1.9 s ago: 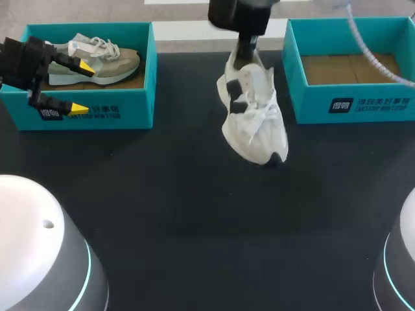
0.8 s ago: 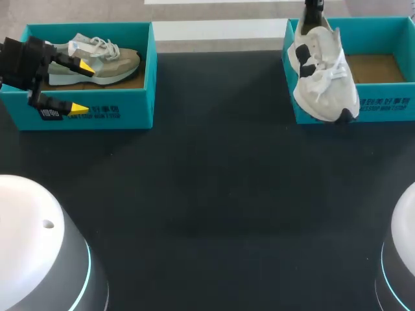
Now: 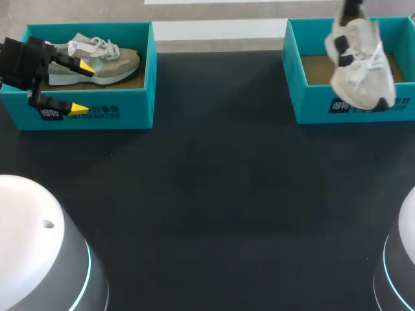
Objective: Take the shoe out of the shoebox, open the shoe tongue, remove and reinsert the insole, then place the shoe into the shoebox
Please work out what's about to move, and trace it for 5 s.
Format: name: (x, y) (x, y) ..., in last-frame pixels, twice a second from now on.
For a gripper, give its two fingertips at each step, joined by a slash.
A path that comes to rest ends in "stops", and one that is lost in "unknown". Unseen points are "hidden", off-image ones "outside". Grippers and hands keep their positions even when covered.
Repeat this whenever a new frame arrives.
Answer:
white sneaker with black toe tip: (361, 58) (391, 51) (410, 49) (411, 50) (411, 51) (403, 44) (392, 24) (390, 21) (375, 35) (368, 52) (365, 61)
robot's right gripper: (348, 22)/(348, 18) (377, 18)/(377, 14) (399, 18)/(399, 15) outside outside outside outside outside outside outside outside

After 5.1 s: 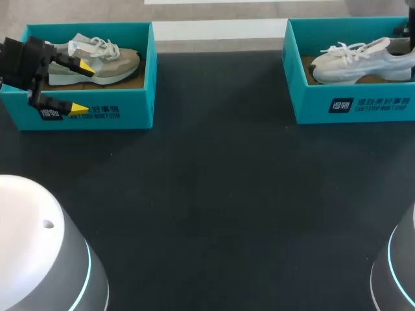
white sneaker with black toe tip: (365, 63) (364, 69) (364, 74) (363, 79) (363, 83) (363, 85) (362, 88) stops
robot's right gripper: outside outside outside outside outside outside (414, 92)/outside (413, 96)/outside stops

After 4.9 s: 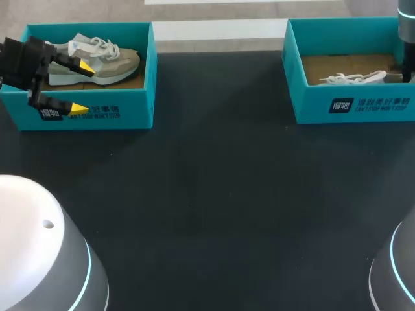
robot's left gripper: (93, 79)/(88, 111) (93, 79)/(88, 111) (93, 79)/(88, 111) (93, 79)/(88, 111) (93, 79)/(88, 111) (93, 79)/(88, 111) (93, 79)/(88, 111) (80, 57)/(67, 92) (81, 57)/(55, 85) (80, 54)/(47, 72) (69, 42)/(37, 54)
robot's right gripper: (410, 96)/outside (408, 94)/outside (407, 91)/outside (404, 86)/outside (396, 66)/outside (403, 52)/outside (406, 54)/outside (403, 81)/outside (406, 88)/outside stops

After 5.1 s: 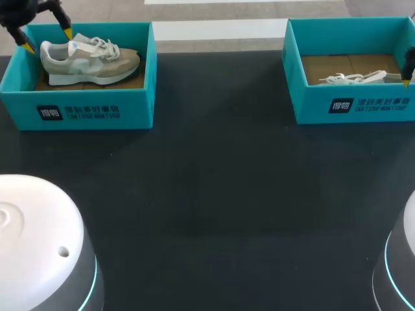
robot's left gripper: (70, 42)/(37, 53) (69, 38)/(37, 49) (65, 30)/(36, 39) (60, 38)/(32, 43) (50, 44)/(35, 45) (47, 47)/(29, 48) (52, 52)/(30, 53) (52, 54)/(26, 54) (54, 57)/(30, 56) (57, 59)/(37, 58) (56, 62)/(39, 61)

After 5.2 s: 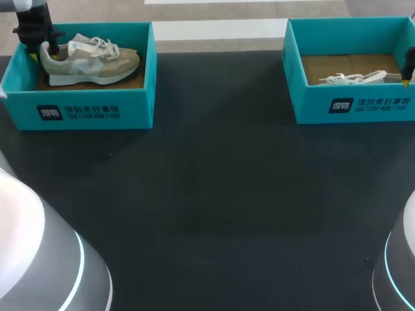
beige and grey sneaker: (89, 62) (87, 54) (73, 39) (67, 8) (63, 1) (66, 1) (81, 6) (115, 27) (161, 60) (188, 79) (197, 89)
robot's left gripper: (54, 64)/(40, 63) (44, 59)/(39, 58) (25, 37)/(20, 35) outside outside outside outside (49, 24)/(43, 22) (96, 58)/(90, 56) (127, 75)/(121, 73) (129, 76)/(123, 74)

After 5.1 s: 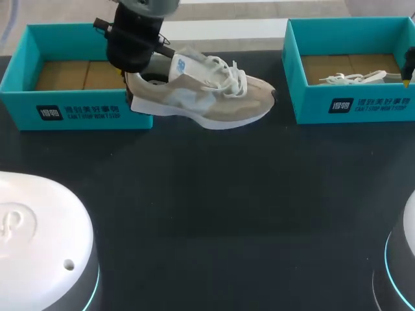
beige and grey sneaker: (198, 91) (213, 113) (228, 137) (238, 168) (239, 191) (238, 200) (237, 203) stops
robot's left gripper: (129, 76)/(123, 74) (129, 103)/(123, 101) (160, 135)/(154, 134) (177, 169)/(171, 168) (174, 187)/(169, 186) (179, 203)/(174, 202) (188, 204)/(171, 201) (200, 184)/(163, 187) (184, 174)/(145, 184) (171, 172)/(137, 192) (158, 164)/(136, 191)

